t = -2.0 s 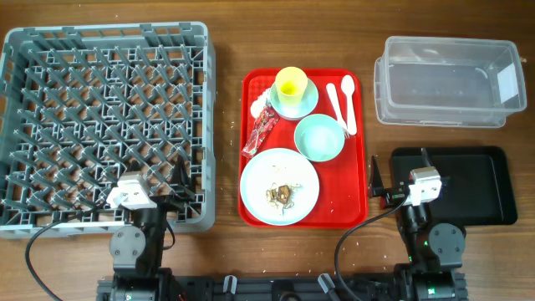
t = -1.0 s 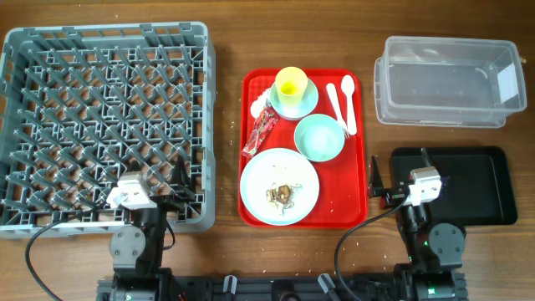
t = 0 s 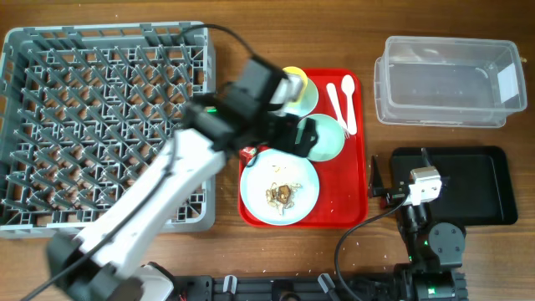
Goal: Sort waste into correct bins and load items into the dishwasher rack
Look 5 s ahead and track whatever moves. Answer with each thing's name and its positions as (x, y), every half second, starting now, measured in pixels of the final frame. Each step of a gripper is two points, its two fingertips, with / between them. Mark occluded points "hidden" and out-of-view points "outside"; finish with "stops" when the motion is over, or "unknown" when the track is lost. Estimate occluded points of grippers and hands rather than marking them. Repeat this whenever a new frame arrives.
mint green bowl: (319, 137) (319, 137) (319, 137) (318, 136) hidden (129, 76) (111, 89) (100, 104) (105, 114) (107, 120) (104, 125)
robot's left gripper: (273, 125)/(314, 138) (319, 114)/(352, 133) (336, 144)/(349, 153) (344, 145)/(344, 145) (317, 93)/(317, 93) (114, 54)/(114, 54) (97, 71)/(97, 71) (84, 90)/(78, 80) (70, 94)/(70, 94) (110, 105)/(110, 105) (108, 101)/(108, 101)

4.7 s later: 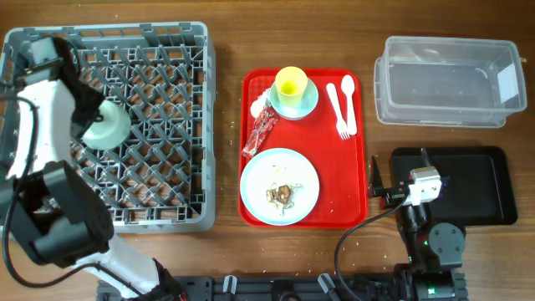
yellow cup: (291, 85) (291, 85) (291, 85) (291, 87) (250, 66) (169, 47) (120, 59) (126, 55) (128, 55) (124, 60) (119, 66)
robot's left gripper: (89, 120)/(89, 120) (184, 92)/(204, 79) (315, 80)/(338, 90) (303, 82)/(316, 88) (312, 78)/(312, 78) (150, 35)/(150, 35) (97, 56)/(97, 56) (129, 39)/(129, 39) (112, 45)/(112, 45) (113, 47)/(112, 47) (80, 71)/(71, 49)

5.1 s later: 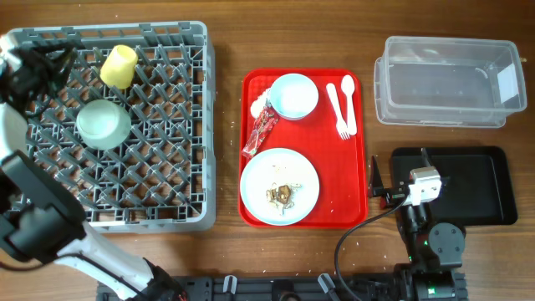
yellow cup: (119, 66) hidden hidden hidden hidden (111, 73) (110, 74) (103, 74) (92, 74) (85, 74) (86, 74)
robot's left gripper: (75, 55)/(73, 48) (162, 37)/(162, 37) (117, 47)/(117, 47) (76, 80)/(76, 80) (128, 50)/(128, 50) (96, 69)/(96, 69) (127, 61)/(127, 61) (98, 69)/(98, 69) (74, 72)/(75, 71) (187, 69)/(223, 52) (198, 83)/(207, 76)

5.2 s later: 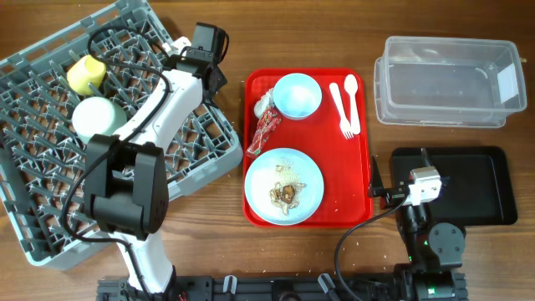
mint green bowl: (99, 121) (99, 115) (105, 99) (107, 93) stops
yellow cup: (86, 74) (96, 66) (116, 53) (125, 48) (125, 48) (125, 48) hidden (125, 43) stops
grey dishwasher rack: (103, 128) (101, 121) (105, 104) (106, 97) stops
robot's left gripper: (199, 85)/(200, 85) (205, 98)/(206, 98) (205, 118)/(206, 118) (191, 123)/(231, 122) (128, 13)/(128, 13) (117, 32)/(117, 32) (129, 43)/(129, 43) (99, 43)/(99, 43) (113, 24)/(113, 24) (111, 31)/(111, 31) (131, 28)/(131, 28)

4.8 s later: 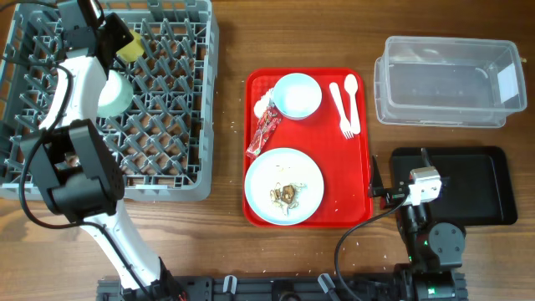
light blue bowl: (298, 96) (298, 96) (298, 96) (297, 97) (297, 100) (162, 94) (102, 104) (95, 124) (100, 134) (92, 152) (100, 155)
robot's left gripper: (117, 28)/(117, 28) (132, 21)/(150, 10) (304, 87)/(332, 97) (318, 105)/(323, 107) (324, 111)/(324, 111) (201, 59)/(201, 59) (84, 108)/(84, 108) (70, 113)/(70, 113) (76, 127)/(76, 126) (49, 146)/(48, 146) (135, 107)/(136, 106)

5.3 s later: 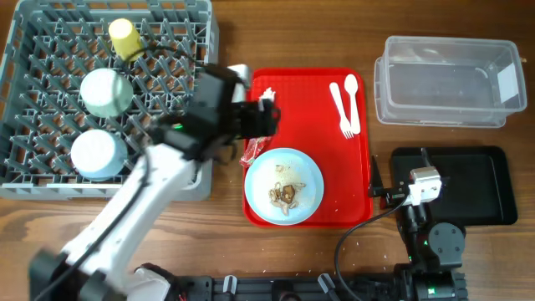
white plastic fork: (341, 110) (341, 110) (341, 110) (341, 110) (341, 110) hidden hidden (227, 100) stops
robot's left gripper: (243, 115)/(276, 112) (304, 73)/(329, 75) (293, 61)/(338, 66) (323, 77)/(359, 75) (323, 103)/(347, 99) (320, 113)/(327, 112) (279, 62)/(280, 62) (157, 52)/(162, 52) (306, 62)/(321, 63) (344, 104)/(361, 104) (349, 98)/(349, 98)

